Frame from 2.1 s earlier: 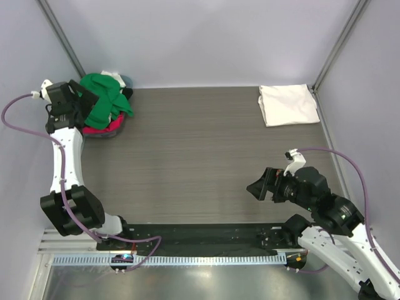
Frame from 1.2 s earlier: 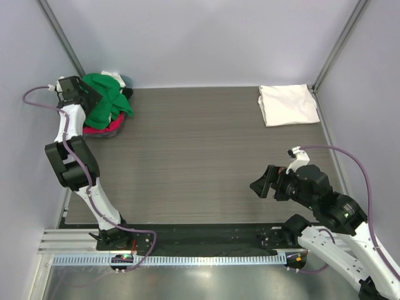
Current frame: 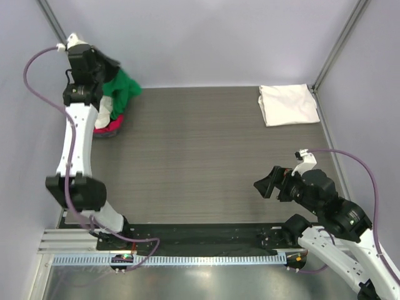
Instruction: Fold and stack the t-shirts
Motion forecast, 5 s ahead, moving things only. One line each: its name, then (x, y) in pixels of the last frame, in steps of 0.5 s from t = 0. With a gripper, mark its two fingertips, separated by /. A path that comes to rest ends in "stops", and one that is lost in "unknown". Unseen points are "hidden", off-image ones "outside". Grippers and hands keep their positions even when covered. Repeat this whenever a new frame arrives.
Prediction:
green t-shirt: (118, 91) (171, 143) (222, 193) (222, 193) (222, 193) (222, 192) (223, 191) (230, 189) (241, 183) (246, 179) (245, 179)
robot's left gripper: (118, 62)/(118, 61) (115, 124)/(130, 109) (133, 175)/(145, 165) (122, 181)/(136, 172) (118, 181)/(134, 172) (116, 182)/(132, 172) (116, 182)/(132, 172) (123, 181)/(136, 173) (165, 181)/(180, 177) (207, 197)/(220, 197) (216, 191)/(216, 191)
robot's right gripper: (255, 183)/(274, 184) (262, 177)/(281, 178) (245, 186)/(263, 189) (199, 218)/(217, 211) (178, 229)/(192, 221) (186, 223)/(196, 218) (197, 215)/(197, 215) (252, 132)/(252, 132) (280, 139)/(280, 140) (279, 126)/(279, 126) (280, 126)/(281, 126)

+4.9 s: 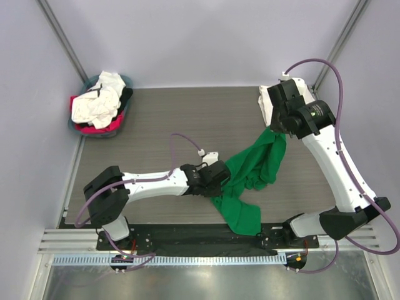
green t-shirt: (248, 179) (233, 179) (218, 180) (217, 181) (217, 181) (217, 181) (218, 179) (219, 178) (216, 173) (236, 180) (294, 205)
robot's left gripper: (217, 193)/(218, 193) (194, 151)/(203, 151) (164, 186)/(177, 186) (176, 176)/(184, 175) (181, 175)/(188, 174) (180, 177)/(187, 176) (183, 178)/(184, 178) (180, 158)/(180, 158) (130, 139)/(130, 139) (73, 153)/(73, 153) (86, 126)/(86, 126)
robot's right gripper: (280, 126)/(280, 126) (293, 119)/(293, 119) (287, 146)/(287, 146) (280, 152)/(280, 152) (279, 152)/(279, 152) (278, 154)/(278, 154) (278, 154)/(278, 154) (282, 145)/(282, 145) (303, 131)/(303, 131) (351, 149)/(351, 149) (352, 113)/(353, 113)

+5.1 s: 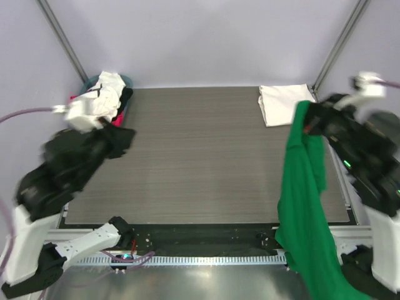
green t-shirt: (309, 211) (281, 185) (249, 142) (225, 140) (222, 153) (222, 153) (221, 154) (214, 161) (206, 168) (200, 173) (209, 175)
robot's left gripper: (131, 130)/(135, 129) (172, 170)/(179, 169) (171, 164)/(178, 163) (154, 166)/(167, 162) (190, 146)/(203, 144) (217, 124)/(226, 125) (216, 127)/(216, 127) (185, 134)/(185, 134) (151, 190)/(151, 190) (123, 160)/(123, 160) (91, 128)/(91, 128)
robot's right gripper: (300, 102)/(300, 102) (263, 101)/(263, 101) (299, 42)/(300, 42) (259, 174)/(259, 174) (263, 186)/(263, 186) (261, 187)/(261, 187) (261, 187)/(261, 187) (262, 188)/(262, 188) (263, 189)/(263, 189) (283, 156)/(283, 156) (334, 143)/(334, 143)

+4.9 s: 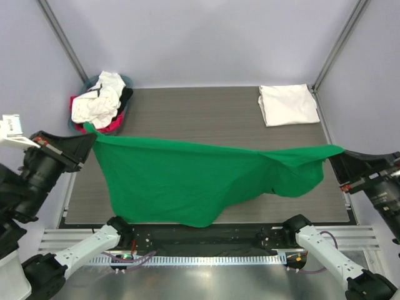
green t-shirt: (201, 177) (223, 172) (220, 178) (211, 188) (211, 188) (211, 188) (211, 188) (211, 188) (211, 180) (209, 158) (208, 154)
robot's left gripper: (95, 131)/(96, 131) (103, 95)/(103, 95) (136, 122)/(147, 118) (136, 159)/(151, 153) (128, 165)/(143, 159) (128, 165)/(143, 159) (127, 165)/(142, 159) (136, 165)/(150, 159) (147, 156)/(159, 151) (146, 128)/(157, 123) (130, 141)/(143, 133)
robot's right gripper: (327, 142)/(327, 142) (353, 100)/(353, 100) (254, 111)/(274, 109) (244, 132)/(263, 134) (226, 135)/(241, 139) (222, 133)/(236, 137) (203, 111)/(212, 118) (241, 132)/(256, 135) (246, 148)/(261, 149) (240, 117)/(254, 119) (236, 113)/(253, 117)

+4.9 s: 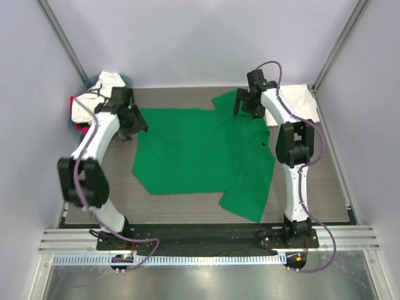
robot's left gripper: (133, 139)/(146, 131) (133, 182)/(143, 174) (136, 181)/(143, 174) (140, 172)/(141, 172) (160, 130)/(176, 127) (141, 154)/(152, 149) (146, 161)/(152, 154) (151, 159)/(153, 152) (150, 151)/(152, 144) (154, 153)/(155, 147) (155, 143)/(155, 143)
robot's right gripper: (236, 115)/(252, 118) (247, 156)/(266, 161) (249, 167)/(267, 173) (249, 169)/(267, 175) (250, 169)/(268, 175) (252, 171)/(270, 177) stops

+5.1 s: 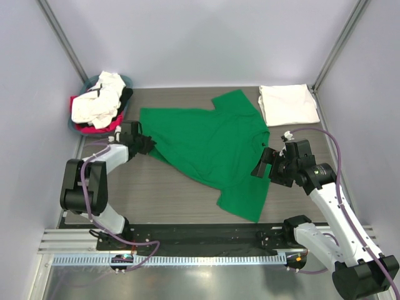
green t-shirt: (213, 151) (209, 151) (208, 152) (208, 152) (208, 152) (208, 152) (208, 152) (208, 151) (208, 151) (207, 146) (206, 139)
robot's left gripper: (154, 143)/(154, 143) (130, 161)/(136, 151) (123, 184)/(136, 168) (131, 191)/(142, 179) (128, 191)/(138, 179) (129, 193)/(138, 182) (130, 183)/(137, 174) (136, 178)/(136, 178) (136, 181)/(137, 181) (133, 167)/(133, 166) (135, 153)/(135, 153)
robot's right gripper: (252, 173)/(271, 180) (251, 174)/(270, 180) (250, 178)/(268, 185) (243, 202)/(263, 205) (246, 214)/(262, 219) (248, 213)/(248, 213) (251, 212)/(251, 212) (254, 205)/(254, 205) (261, 204)/(261, 204) (257, 176)/(257, 176) (261, 143)/(261, 143)

